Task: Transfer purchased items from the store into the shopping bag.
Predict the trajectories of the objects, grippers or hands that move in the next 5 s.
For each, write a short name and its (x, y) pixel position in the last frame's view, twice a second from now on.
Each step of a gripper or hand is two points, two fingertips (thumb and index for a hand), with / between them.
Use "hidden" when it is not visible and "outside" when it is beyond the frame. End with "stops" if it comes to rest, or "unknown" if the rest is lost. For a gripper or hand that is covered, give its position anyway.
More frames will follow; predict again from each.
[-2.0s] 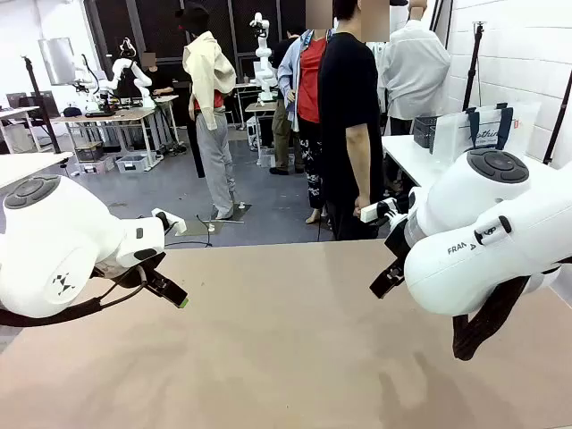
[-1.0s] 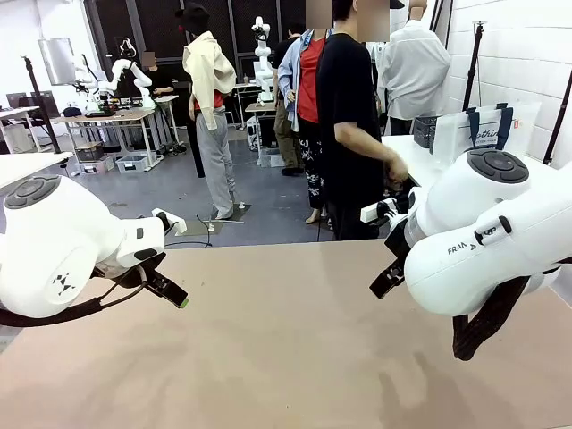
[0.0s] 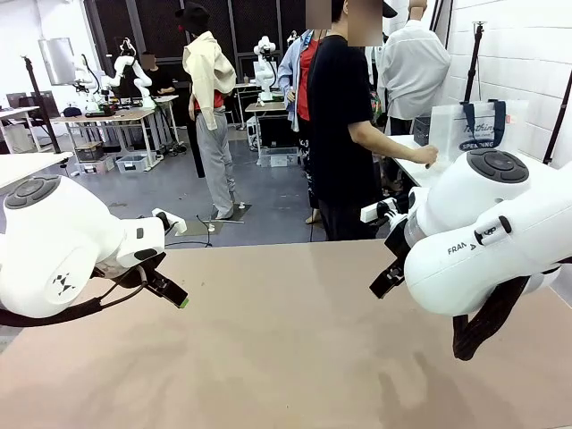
translucent shopping bag with navy handles: (476, 140) (449, 144) (423, 147) (381, 179) (335, 219) (297, 253) (291, 266) stops
hand on the left: (437, 152)/(433, 164) (405, 153)/(401, 164) (373, 154)/(370, 164) (342, 174)/(340, 186) (312, 199)/(311, 213) (285, 221)/(286, 238) (280, 229)/(280, 246) (297, 221)/(287, 236) (275, 216)/(270, 230) (275, 217)/(269, 230) (276, 222)/(271, 235)
hand on the right: outside outside outside outside outside (329, 255)/(333, 272) (324, 254)/(331, 272) (345, 224)/(352, 245) (376, 223)/(379, 236) (377, 223)/(382, 238) outside
robot's left gripper: (184, 305)/(155, 289) (184, 305)/(155, 289) (184, 305)/(155, 289) (184, 305)/(155, 289) (184, 305)/(155, 289) (184, 305)/(155, 289) (184, 305)/(155, 289) (184, 305)/(155, 289) (184, 305)/(155, 289) (184, 305)/(155, 289) (201, 298)/(172, 284)

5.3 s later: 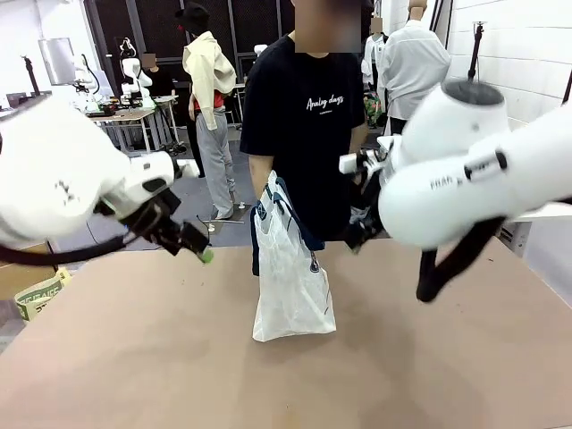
dark gray plastic basket: hidden hidden (469, 142) (469, 142) (469, 142) (469, 142) (469, 142) (468, 137) (463, 121) (457, 129) (431, 155)
hand on the left: (277, 224)/(272, 238) (321, 234)/(315, 245) (366, 243)/(358, 253) (397, 206)/(390, 216) (429, 169)/(422, 179) (455, 139)/(448, 149) (454, 137)/(448, 148) (457, 133)/(451, 145) (456, 122)/(452, 136) (437, 135)/(432, 147) (394, 150)/(391, 163)
hand on the right: outside outside outside outside outside outside outside outside (477, 115)/(467, 126) (469, 129)/(449, 141) (432, 147)/(417, 158)
robot's left gripper: (209, 264)/(179, 256) (220, 202)/(188, 203) (234, 189)/(203, 194) (243, 189)/(207, 204) (246, 185)/(210, 203) (257, 189)/(223, 210) (264, 193)/(231, 214) (269, 204)/(235, 224) (267, 213)/(242, 226) (260, 219)/(252, 223) (232, 225)/(232, 225)
robot's right gripper: (385, 235)/(352, 253) (355, 170)/(318, 181) (335, 160)/(300, 170) (337, 171)/(297, 174) (320, 171)/(280, 174) (316, 179)/(276, 181) (309, 186)/(270, 186) (311, 196)/(272, 196) (305, 201)/(274, 203) (292, 208)/(281, 208) (316, 208)/(316, 208)

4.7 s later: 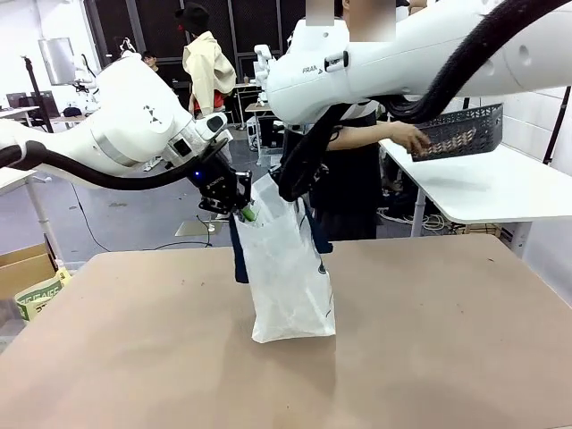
translucent shopping bag with navy handles: (285, 264) (280, 259) (277, 255) stops
dark gray plastic basket: (454, 132) (416, 171) (401, 207) (420, 240) (432, 261) (436, 266) (439, 271) stops
brown spiral notebook: hidden hidden (386, 211) (400, 241) (410, 261) (413, 265) (417, 270) (416, 262) (407, 236) (398, 213) (399, 215)
small amber bottle: hidden hidden hidden hidden (457, 264) (462, 269) (466, 273) (468, 276) (468, 276) hidden hidden
small dark bottle: hidden hidden hidden hidden (446, 261) (450, 266) (453, 271) (455, 274) (455, 274) hidden (444, 282)
hand on the left: (429, 140)/(424, 152) (371, 157)/(370, 171) (343, 178)/(344, 194) (362, 204)/(359, 225) (374, 215)/(370, 237) (378, 204)/(375, 222) (381, 193)/(380, 207) (386, 190)/(385, 203) (390, 194)/(388, 211) (382, 187)/(378, 203) (378, 192)/(374, 204)
hand on the right: (466, 135)/(442, 147) (410, 155)/(399, 165) (383, 173)/(379, 184) (398, 191)/(394, 205) (410, 209)/(408, 225) (415, 229)/(424, 243) (421, 250)/(440, 260) (422, 235)/(435, 247) (420, 196)/(413, 212) (434, 267)/(449, 280) (431, 280)/(450, 292)
robot's left gripper: (253, 220)/(251, 221) (223, 229)/(222, 229) (217, 224)/(217, 224) (212, 228)/(211, 228) stops
robot's right gripper: (295, 209)/(293, 209) (330, 208)/(329, 208) (336, 205)/(336, 205) (342, 204)/(342, 204) stops

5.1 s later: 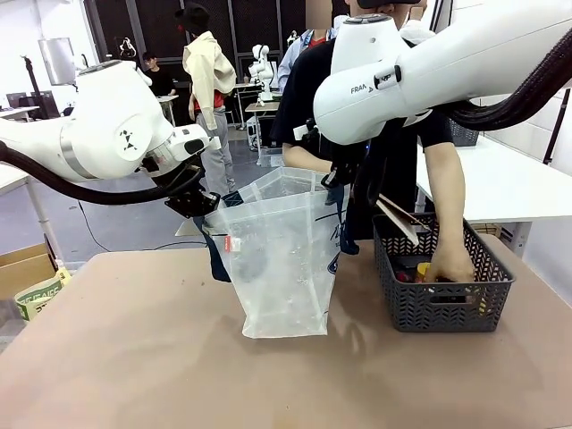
brown spiral notebook: (399, 216) (402, 213) (362, 177) (292, 135) (266, 144) (264, 183) (274, 224) (281, 251) (282, 264) stops
small amber bottle: hidden (450, 225) (440, 195) (414, 181) (399, 183) (401, 182) (399, 179) (399, 178) (277, 114) (267, 156) (262, 216)
small dark bottle: (444, 282) (466, 242) (460, 204) (431, 190) (416, 192) (418, 191) (417, 188) (416, 187) (286, 111) (275, 150) (269, 205)
hand on the left: (378, 194)/(374, 205) (379, 191)/(374, 202) (341, 162)/(336, 173) (270, 119)/(265, 129) (244, 114)/(233, 123) (248, 149)/(233, 156) (263, 186)/(247, 196) (271, 183)/(257, 193) (271, 146)/(265, 158) (264, 148)/(259, 161) (263, 158)/(257, 171)
hand on the right: (429, 280)/(449, 291) (451, 238)/(473, 259) (445, 198)/(463, 220) (419, 181)/(431, 207) (405, 182)/(416, 209) (406, 181)/(418, 208) (405, 179)/(415, 204) (404, 177)/(414, 202) (273, 96)/(275, 110) (264, 145)/(274, 153) (257, 209)/(274, 214)

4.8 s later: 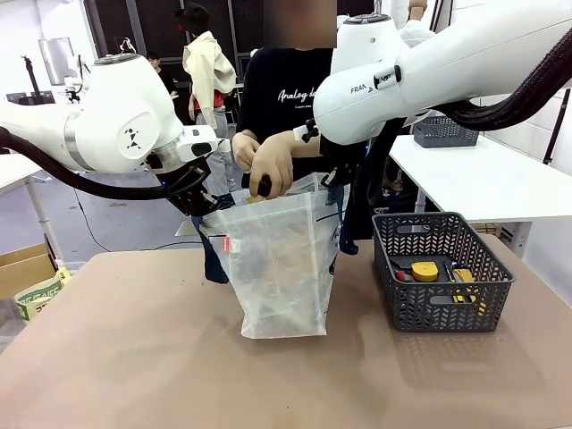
brown spiral notebook: (282, 265) (282, 269) (284, 281) (284, 286) stops
small amber bottle: (256, 198) (271, 242) hidden hidden hidden hidden hidden hidden hidden hidden hidden
small dark bottle: (265, 189) (275, 229) hidden hidden hidden hidden hidden hidden hidden hidden hidden
yellow utility knife: (467, 288) (467, 288) (467, 288) (467, 288) (467, 288) (459, 290) (465, 261) (407, 177) (326, 184) (280, 201) (291, 243)
coiled black cable: hidden hidden hidden hidden hidden hidden hidden hidden hidden (250, 186) (256, 199)
white and blue correction tape: (457, 270) (457, 270) (457, 270) hidden hidden hidden (442, 273) stops
hand on the left: (261, 153)/(254, 168) (266, 166)/(262, 176) (286, 172)/(283, 184) (357, 210)/(355, 225) (419, 267)/(410, 284) (426, 279)/(416, 291) (433, 271)/(424, 285) (372, 167)/(369, 180) (298, 162)/(288, 173) (255, 168)/(241, 180) (263, 183)/(248, 197)
hand on the right: (254, 194)/(273, 197) (261, 231)/(276, 241) outside outside (433, 277)/(467, 282) (439, 283)/(459, 293) (450, 263)/(476, 266) (405, 170)/(412, 181) (324, 175)/(335, 189) (273, 189)/(290, 202) (277, 205)/(293, 212)

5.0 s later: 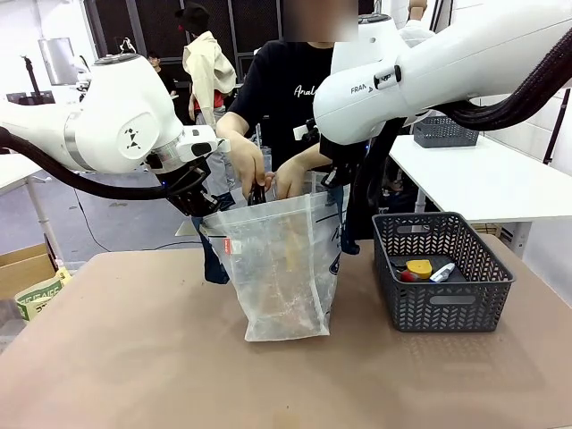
yellow utility knife: (291, 243) (291, 308) hidden hidden hidden hidden hidden hidden hidden hidden hidden
coiled black cable: (256, 199) (279, 232) (287, 282) (290, 302) stops
yellow tape measure: (418, 268) (418, 268) (418, 268) hidden hidden hidden hidden hidden hidden (412, 178) hidden
white and blue correction tape: (442, 273) (442, 273) (442, 273) hidden hidden hidden hidden (425, 260) hidden (425, 172) hidden
small red and black tool: (408, 276) (408, 276) (408, 276) hidden hidden hidden hidden hidden (410, 273) hidden (283, 133)
hand on the left: (263, 183)/(248, 197) (273, 210)/(264, 221) (279, 153)/(275, 167) (315, 165)/(312, 180) (370, 224)/(366, 236) (415, 270)/(410, 281) (419, 267)/(415, 279) (417, 266)/(414, 279) (409, 237)/(407, 251) (347, 156)/(348, 169) (286, 124)/(286, 138)
hand on the right: (277, 205)/(293, 212) (264, 113)/(269, 128) (351, 159)/(358, 171) (394, 201)/(404, 209) (408, 239)/(421, 244) (420, 268)/(435, 273) (420, 265)/(432, 274) (418, 261)/(429, 269) (421, 240)/(429, 248) (412, 169)/(408, 187) outside

